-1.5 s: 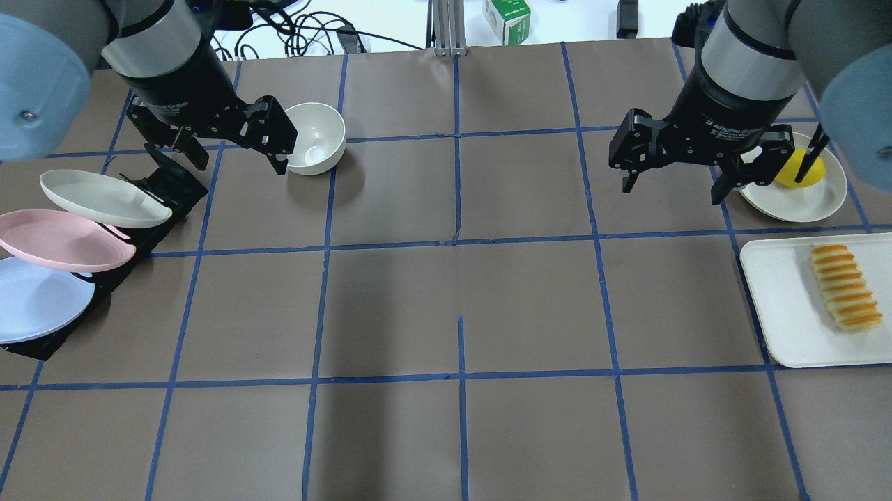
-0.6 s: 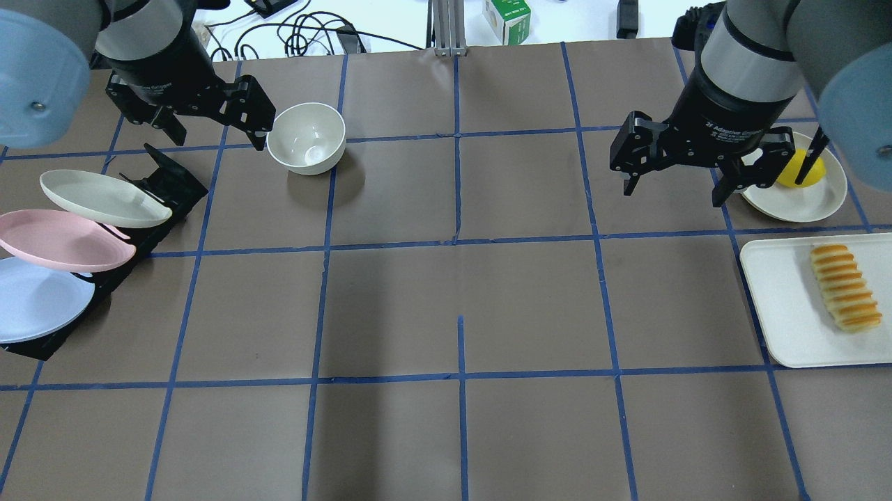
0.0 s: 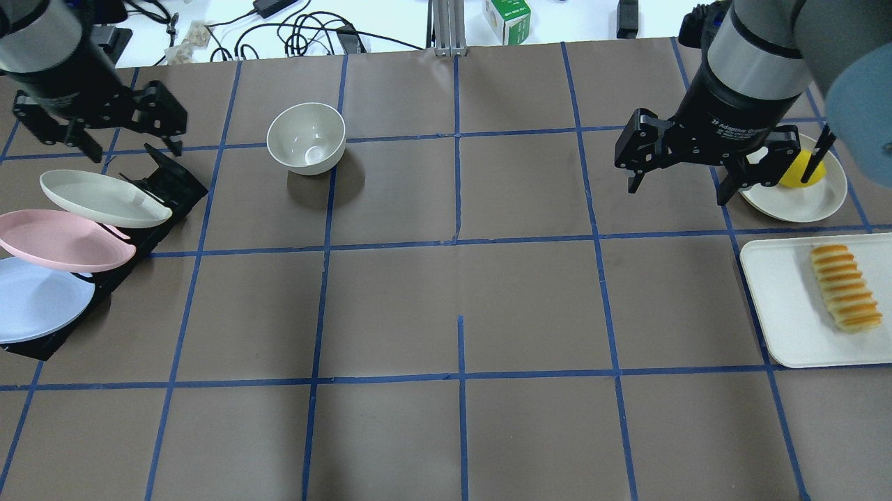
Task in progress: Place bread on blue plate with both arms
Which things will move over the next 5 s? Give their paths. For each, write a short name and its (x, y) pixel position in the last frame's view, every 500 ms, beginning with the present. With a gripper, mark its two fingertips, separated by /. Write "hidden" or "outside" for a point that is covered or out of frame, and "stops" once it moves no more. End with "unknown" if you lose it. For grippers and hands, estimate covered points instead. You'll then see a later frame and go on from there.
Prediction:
blue plate: (29, 299) (29, 299) (29, 299) (29, 299) (29, 299) (29, 299) (26, 298) (20, 295) (13, 293) (4, 296) (41, 299)
ridged golden bread: (846, 287) (846, 287) (846, 287) (846, 287) (846, 287) (846, 287) (846, 287) (846, 287) (847, 286) (850, 284) (859, 259)
robot's left gripper: (103, 157)/(177, 151) outside/(50, 203) outside outside outside outside outside outside outside outside outside
robot's right gripper: (633, 188)/(714, 199) (647, 187)/(727, 196) (717, 207)/(793, 214) (787, 238)/(857, 243) (833, 274)/outside (828, 277)/(888, 273) (829, 287)/(886, 283) (826, 292)/(882, 288) (830, 296)/(871, 293) (846, 294)/(856, 293) (859, 270)/(866, 269)

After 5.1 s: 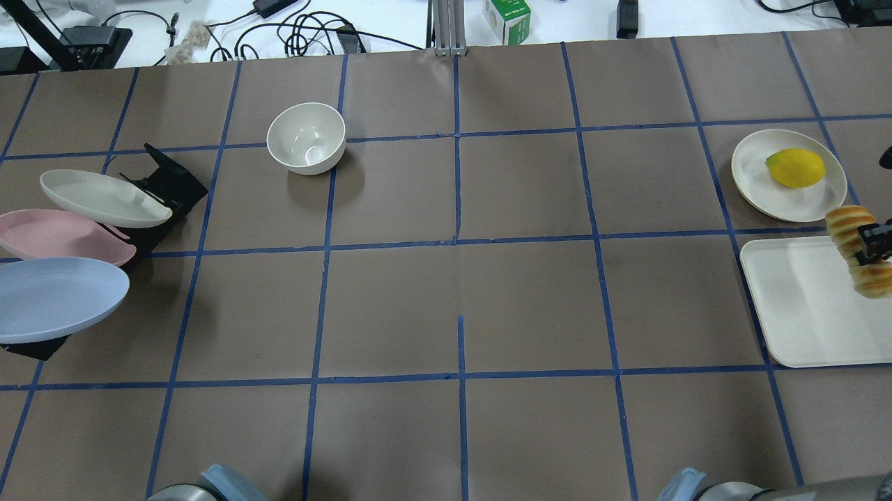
blue plate: (53, 299) (199, 256) (334, 232) (429, 243) (448, 243) stops
ridged golden bread: (861, 252) (827, 214) (785, 188) (730, 183) (673, 177) (603, 178) (533, 200) (479, 223) (459, 238) (454, 246) (456, 252)
robot's left gripper: outside (134, 285)/(134, 285) (289, 250)/(289, 250) (385, 266)/(385, 266) (403, 258)/(403, 258) (401, 267)/(412, 259) (339, 246)/(384, 220) (256, 193)/(318, 180) (211, 158)/(283, 156) (184, 156)/(258, 153) (186, 158)/(259, 155)
robot's right gripper: (862, 260)/(869, 260) (841, 213)/(847, 213) (780, 196)/(786, 195) (728, 194)/(734, 193) (672, 184)/(678, 184) (601, 186)/(607, 187) (525, 210)/(532, 210) (474, 230)/(479, 230) (454, 245)/(459, 245) (449, 252)/(455, 251) (440, 254)/(463, 251)

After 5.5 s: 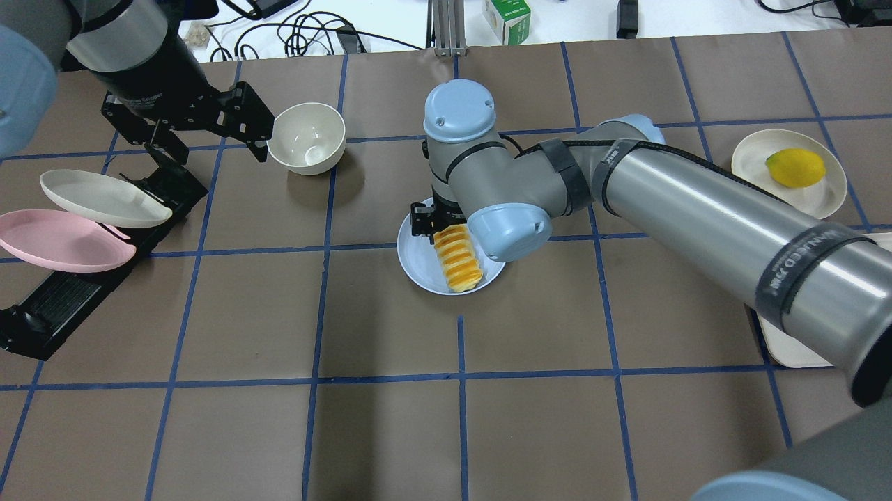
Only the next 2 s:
robot's right gripper: (437, 238)/(487, 233) (521, 192)/(581, 195) (584, 148)/(657, 153) (619, 129)/(697, 135) (621, 135)/(699, 139)

